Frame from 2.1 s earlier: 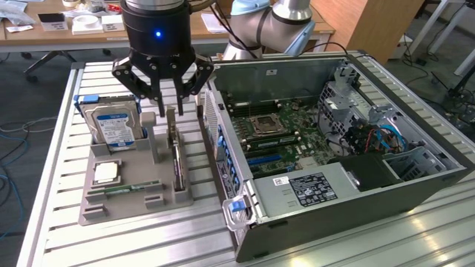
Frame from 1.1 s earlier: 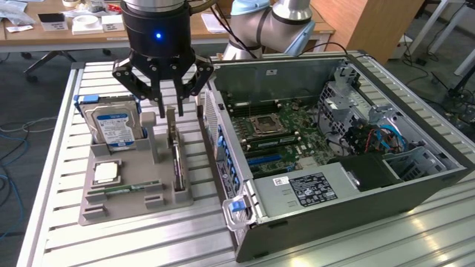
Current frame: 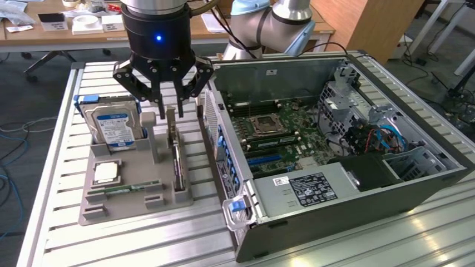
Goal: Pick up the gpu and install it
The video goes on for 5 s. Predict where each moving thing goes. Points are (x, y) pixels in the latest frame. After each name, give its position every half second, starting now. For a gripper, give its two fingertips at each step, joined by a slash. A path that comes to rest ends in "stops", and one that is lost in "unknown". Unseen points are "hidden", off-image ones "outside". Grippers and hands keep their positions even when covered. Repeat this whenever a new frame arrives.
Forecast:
gripper: (180, 115)/(164, 116) (180, 115)/(164, 116) (180, 116)/(164, 117) (180, 118)/(164, 120) (180, 121)/(165, 122) (180, 123)/(165, 124) (181, 125)/(165, 126) (181, 126)/(165, 128) stops

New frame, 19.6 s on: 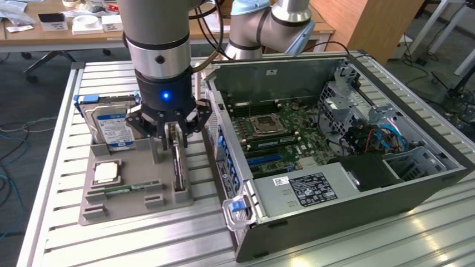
gripper: (184, 145)/(166, 147) (184, 146)/(166, 148) (185, 149)/(167, 151) (185, 150)/(167, 152) (185, 151)/(167, 153) (185, 151)/(167, 153) (185, 152)/(167, 154) (185, 154)/(168, 156) stops

